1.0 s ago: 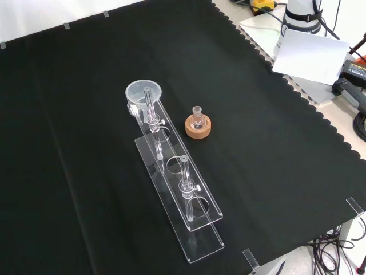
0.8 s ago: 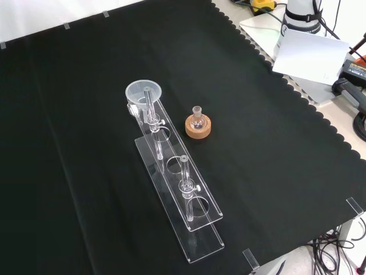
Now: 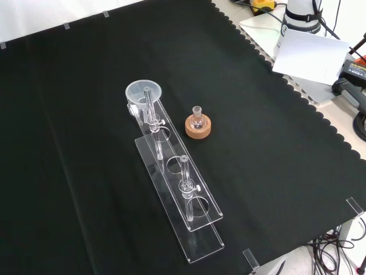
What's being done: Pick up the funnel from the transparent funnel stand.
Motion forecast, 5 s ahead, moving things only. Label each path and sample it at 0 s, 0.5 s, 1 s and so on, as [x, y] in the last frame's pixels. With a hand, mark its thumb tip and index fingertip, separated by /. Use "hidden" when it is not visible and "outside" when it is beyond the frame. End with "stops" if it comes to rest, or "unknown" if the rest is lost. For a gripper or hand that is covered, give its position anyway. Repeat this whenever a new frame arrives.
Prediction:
five-fingered robot hand: outside outside outside outside outside [156, 49]/[105, 42] [157, 62]/[104, 56] [164, 79]/[109, 76] [174, 88]/[116, 92] [176, 91]/[120, 98] [176, 93]/[121, 102]

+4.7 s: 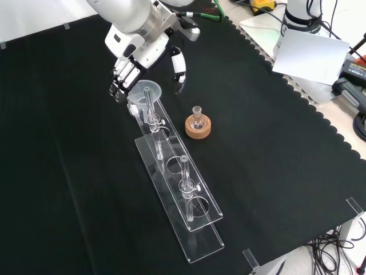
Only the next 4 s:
translucent plastic funnel: [144, 97] [144, 97] [144, 97] [144, 97] [144, 97] [144, 96] [144, 92] [146, 81] [150, 64]
five-fingered robot hand: [177, 93]/[121, 101] [175, 93]/[120, 102] [173, 94]/[120, 104] [170, 97]/[120, 108] [168, 100]/[118, 110] [166, 101]/[121, 110] [163, 98]/[122, 104] [163, 89]/[122, 89] [168, 73]/[126, 72]

